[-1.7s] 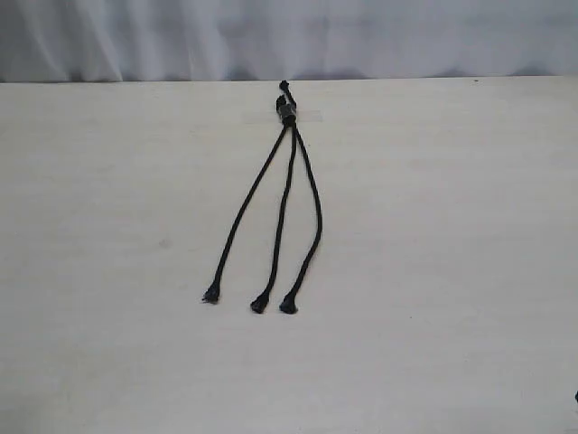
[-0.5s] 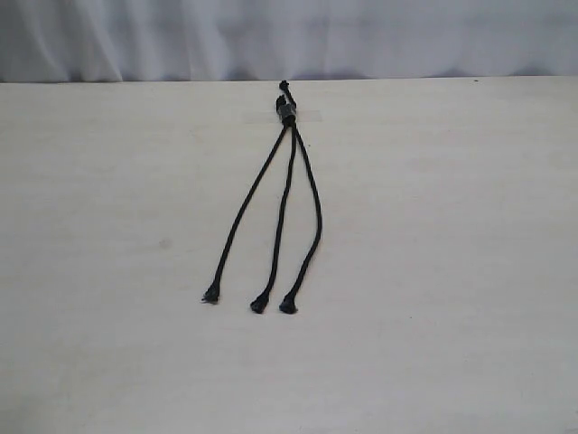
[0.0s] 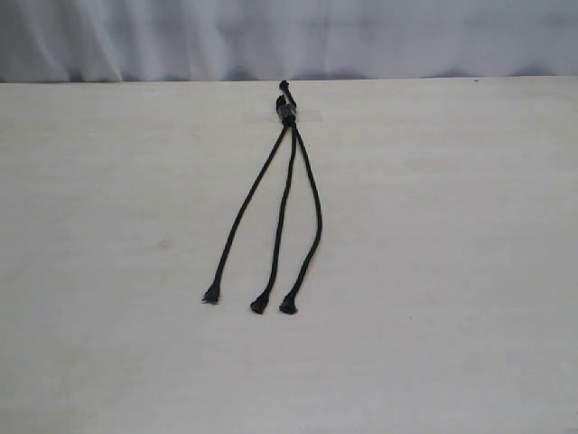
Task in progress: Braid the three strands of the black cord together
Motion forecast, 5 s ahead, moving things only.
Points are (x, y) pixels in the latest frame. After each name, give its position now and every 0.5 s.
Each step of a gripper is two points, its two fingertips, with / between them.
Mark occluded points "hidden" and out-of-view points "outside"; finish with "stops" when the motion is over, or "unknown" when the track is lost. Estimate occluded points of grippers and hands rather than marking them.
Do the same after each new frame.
black three-strand cord: (276, 206) (276, 206) (276, 206) (276, 206) (276, 206) (276, 206) (275, 204) (265, 201) (261, 199) (266, 199) (271, 200)
robot's left gripper: outside outside (49, 227)/(50, 227) (241, 234)/(241, 234) (274, 244)/(291, 249) (265, 253)/(290, 261) (277, 258)/(278, 258) (220, 207)/(221, 207) (202, 249)/(203, 249) (266, 262)/(267, 262) (233, 223)/(234, 224)
robot's right gripper: outside (545, 210)/(549, 211) (463, 263)/(466, 263) (449, 271)/(453, 272) (450, 267)/(454, 267) (453, 268)/(456, 268) (453, 268)/(456, 269) (453, 268)/(456, 268) (453, 271)/(456, 271) (446, 263)/(450, 264) (446, 264)/(449, 264)

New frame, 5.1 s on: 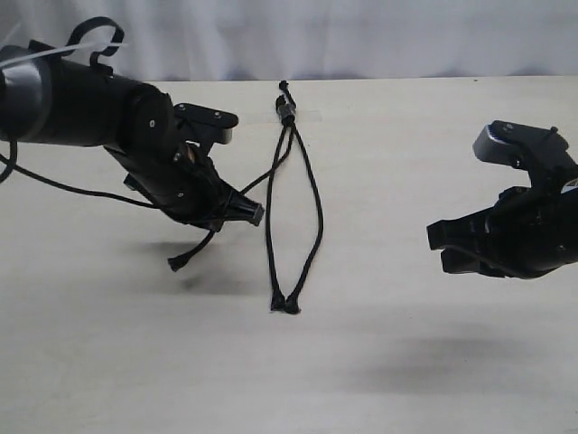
black three-strand cord: (272, 200) (272, 204) (272, 204) (272, 204) (274, 204) (284, 199) (303, 197) (303, 200) (303, 202) (303, 201) (296, 201)
robot's left gripper: (221, 227)/(223, 227) (202, 248)/(216, 253) (125, 222)/(156, 224) (84, 249)/(118, 250) (85, 249)/(118, 250) (85, 249)/(118, 250) (103, 247)/(136, 251) (145, 259)/(177, 264) (206, 248)/(237, 255) (308, 255)/(336, 267) (336, 244)/(338, 244)
robot's right gripper: (446, 264)/(449, 264) (445, 264)/(449, 265) (402, 218)/(406, 218) (248, 260)/(275, 247) (259, 270)/(285, 258) (295, 221)/(299, 220) (386, 216)/(389, 216) (367, 236)/(396, 233) (411, 184)/(446, 192) (450, 206)/(486, 216) (450, 200)/(486, 210)

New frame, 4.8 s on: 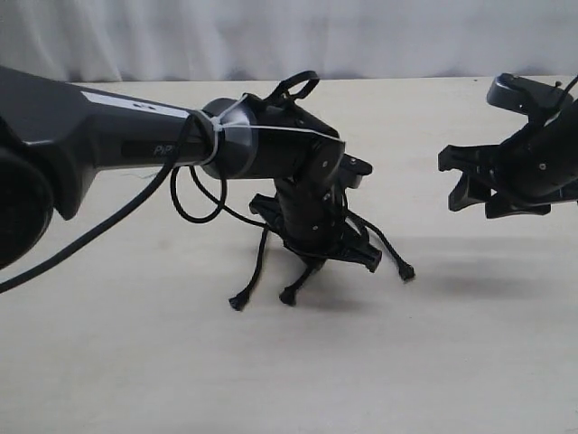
black three-strand cord: (302, 201) (289, 201) (275, 202) (309, 203) (287, 203) (283, 204) (281, 204) (281, 204) (282, 204) (289, 201) (299, 199)
robot's left gripper: (318, 263)/(323, 265) (255, 183)/(257, 185) (222, 251)/(224, 252) (297, 267)/(298, 268) (268, 245)/(270, 246) (234, 241)/(236, 241) (184, 226)/(214, 238) (124, 125)/(158, 131) (130, 112)/(165, 113) (122, 109)/(157, 111) (126, 174)/(154, 174)
robot's right gripper: (450, 204)/(486, 213) (450, 195)/(486, 205) (450, 190)/(486, 199) (447, 185)/(482, 195) (447, 185)/(482, 194) (444, 186)/(479, 192) (390, 210)/(425, 209) (283, 265)/(320, 257) (247, 274)/(282, 260) (293, 255)/(297, 253) (369, 235)/(372, 234)

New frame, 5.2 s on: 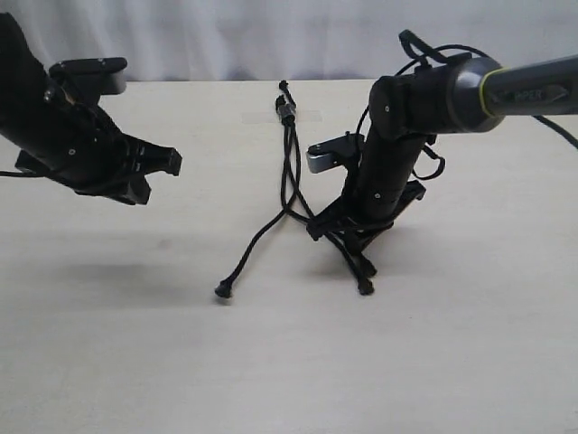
black three-strand cord: (299, 201) (286, 201) (284, 203) (286, 204) stops
robot's left gripper: (138, 198)/(146, 198) (187, 211)/(188, 211) (218, 274)/(218, 274) (255, 279)/(256, 279) (262, 288)/(262, 288) (260, 298)/(262, 298) (238, 314)/(274, 322) (170, 269)/(193, 277) (30, 216)/(31, 216) outside outside
robot's right gripper: (353, 251)/(356, 249) (316, 266)/(319, 266) (314, 266)/(317, 266) (306, 258)/(309, 257) (302, 254)/(305, 254) (292, 252)/(310, 251) (313, 228)/(355, 224) (353, 234)/(398, 233) (472, 233)/(476, 233) (549, 293)/(553, 293) outside

